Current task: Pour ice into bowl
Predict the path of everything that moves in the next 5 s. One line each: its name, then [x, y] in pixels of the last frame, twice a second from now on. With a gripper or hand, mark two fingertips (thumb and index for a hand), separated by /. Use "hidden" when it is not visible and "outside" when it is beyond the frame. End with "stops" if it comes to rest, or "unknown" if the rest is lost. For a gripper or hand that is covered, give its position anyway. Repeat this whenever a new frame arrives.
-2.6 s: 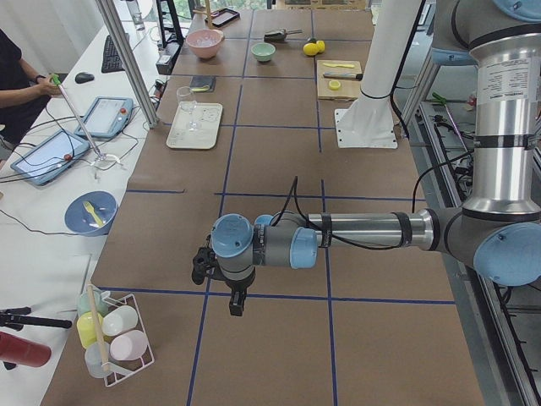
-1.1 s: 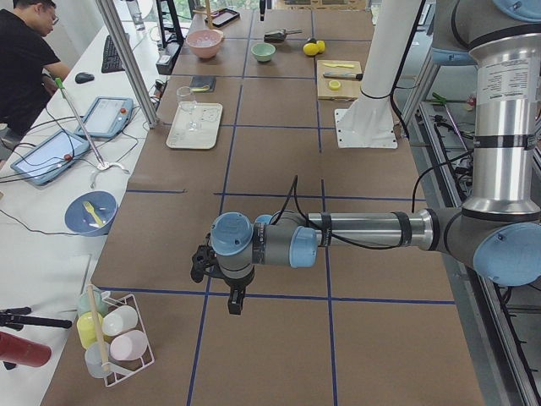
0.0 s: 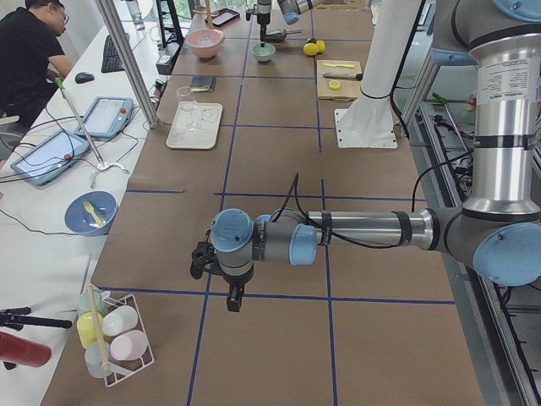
green bowl: [263, 52] [264, 52] [265, 51] [264, 50] [259, 51] [261, 75] [264, 98] [271, 123] [269, 136] [266, 147] [265, 154]
hand on the left: [56, 74]/[60, 78] outside outside outside outside outside outside outside outside outside [74, 59]/[80, 55]
robot's left gripper: [237, 305]/[244, 274] [237, 304]/[244, 274] [237, 303]/[244, 272] [222, 286]/[233, 257] [222, 249]/[235, 223] [252, 236]/[260, 211] [264, 232]/[270, 207] [271, 231]/[274, 208] [281, 228]/[282, 206] [282, 229]/[283, 207] [275, 236]/[276, 214]
robot's right gripper: [264, 47]/[265, 40] [267, 50]/[267, 45] [267, 49]/[267, 48] [266, 46]/[266, 46] [262, 49]/[262, 49] [263, 67]/[263, 67] [270, 95]/[270, 95] [277, 119]/[278, 119] [272, 138]/[273, 137] [271, 145]/[273, 143] [265, 139]/[271, 132]

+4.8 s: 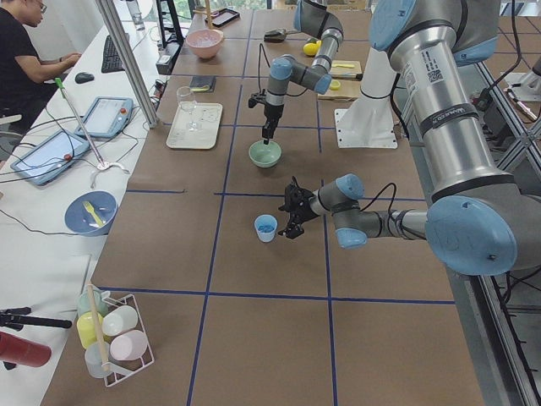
light blue cup: [265, 228] [265, 228] [265, 228] [264, 228] [264, 228] [264, 228] [264, 228] [262, 225] [259, 221] [256, 217] [253, 203]
hand on the left: [74, 59]/[80, 55] outside outside outside outside [57, 95]/[63, 93] [54, 98]/[59, 97] outside outside outside outside
hand on the right: [72, 57]/[79, 53] [80, 50]/[86, 47] [88, 43]/[93, 41] [88, 43]/[93, 41] [76, 59]/[81, 58] [63, 77]/[67, 77] [55, 83]/[59, 87] outside outside outside outside
robot's left gripper: [279, 233]/[280, 211] [271, 238]/[272, 217] [269, 240]/[270, 219] [265, 242]/[266, 222] [264, 240]/[265, 220] [263, 242]/[264, 222] [263, 242]/[264, 222] [261, 241]/[262, 221] [259, 240]/[260, 222] [253, 231]/[255, 216] [247, 214]/[250, 201]
robot's right gripper: [267, 143]/[271, 138] [261, 128]/[270, 118] [258, 121]/[267, 111] [258, 120]/[266, 110] [257, 119]/[266, 110] [258, 117]/[266, 108] [258, 117]/[267, 108] [259, 116]/[267, 107] [261, 113]/[269, 104] [263, 105]/[271, 96] [266, 92]/[271, 84]

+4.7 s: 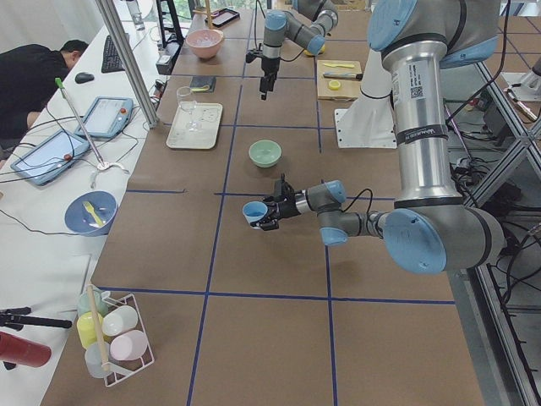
light blue cup: [255, 215] [251, 195] [247, 182] [244, 170] [244, 159] [247, 150] [248, 147] stops
robot's left gripper: [250, 224]/[252, 210] [245, 204]/[249, 193] [240, 178]/[246, 168] [236, 170]/[241, 163] [239, 162]/[243, 162] [242, 146]/[247, 154] [242, 140]/[245, 153] [242, 137]/[244, 153] [244, 135]/[245, 152] stops
robot's right gripper: [265, 99]/[272, 91] [265, 88]/[271, 80] [264, 79]/[269, 72] [263, 74]/[267, 66] [262, 74]/[267, 66] [262, 73]/[266, 65] [259, 71]/[264, 63] stops

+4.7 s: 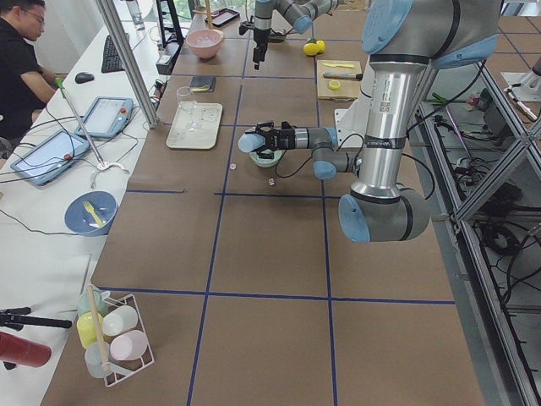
light blue cup: [250, 142] [252, 149] [253, 155] [254, 167] [255, 180] [255, 190] [254, 190] [254, 190] [255, 193] [259, 201] [263, 209]
hand on the right: [54, 83]/[57, 86] [59, 78]/[62, 82] [64, 74]/[66, 78] outside outside outside outside outside outside outside outside
robot's left gripper: [245, 134]/[246, 150] [246, 136]/[247, 151] [247, 145]/[248, 161] [249, 166]/[249, 182] [249, 176]/[250, 193] [250, 181]/[250, 199] [249, 181]/[249, 197] [248, 181]/[249, 196] [249, 188]/[254, 199] [252, 203]/[260, 207] [254, 212]/[262, 210]

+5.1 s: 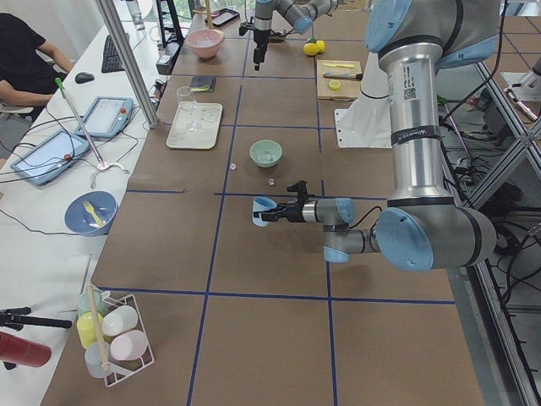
light blue cup: [264, 211] [263, 218] [263, 224] [263, 228] [264, 228] [264, 228] [265, 228] stops
robot's left gripper: [254, 214]/[263, 209] [255, 220]/[262, 209] [255, 234]/[261, 221] [256, 237]/[261, 223] [256, 236]/[261, 222] [258, 238]/[264, 218] [260, 240]/[266, 220] [264, 243]/[270, 222] [266, 243]/[273, 222] [274, 243]/[281, 222] [281, 240]/[289, 219]
robot's right gripper: [258, 70]/[263, 62] [257, 68]/[261, 60] [257, 68]/[261, 60] [260, 82]/[264, 73] [263, 97]/[268, 88] [263, 111]/[268, 103] [264, 121]/[269, 112] [265, 129]/[270, 121] [265, 138]/[270, 129] [265, 144]/[270, 134] [269, 148]/[273, 138]

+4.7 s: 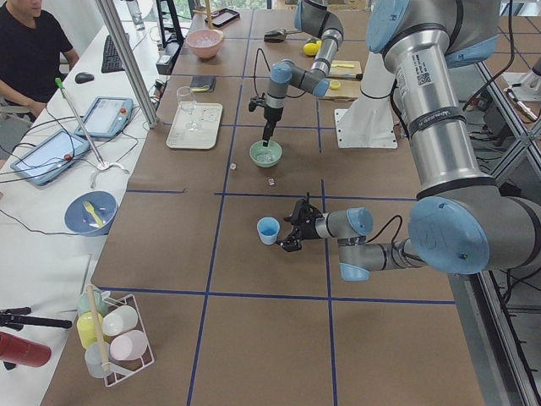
green bowl: [265, 154] [265, 154] [265, 154] [262, 144] [258, 131] [257, 112] [257, 87] [258, 62] [261, 52] [266, 53] [270, 53]
robot's left gripper: [276, 242]/[284, 221] [283, 238]/[291, 217] [285, 233]/[293, 212] [286, 231]/[294, 210] [272, 230]/[283, 209] [243, 226]/[256, 208] [222, 219]/[237, 202] [214, 225]/[230, 206] [213, 230]/[229, 209] stops
robot's right gripper: [267, 146]/[271, 136] [270, 150]/[274, 140] [271, 151]/[273, 146] [270, 148]/[270, 147] [263, 135]/[263, 135] [261, 101]/[261, 101] [251, 64]/[252, 63] [255, 47]/[255, 47] [269, 49]/[269, 48] [272, 47]/[273, 45] [270, 40]/[271, 33]

